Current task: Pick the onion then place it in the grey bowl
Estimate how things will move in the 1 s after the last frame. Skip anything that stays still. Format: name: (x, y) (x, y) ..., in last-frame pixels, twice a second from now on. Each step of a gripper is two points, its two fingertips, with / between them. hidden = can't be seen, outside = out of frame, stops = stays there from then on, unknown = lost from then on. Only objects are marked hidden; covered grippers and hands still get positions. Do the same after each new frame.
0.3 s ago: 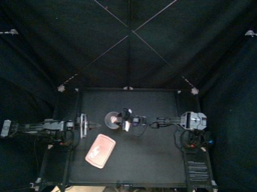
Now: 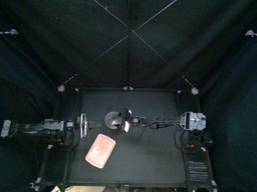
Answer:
right gripper: (117, 115)/(114, 125) (117, 116)/(113, 125) (129, 124)/(129, 135)

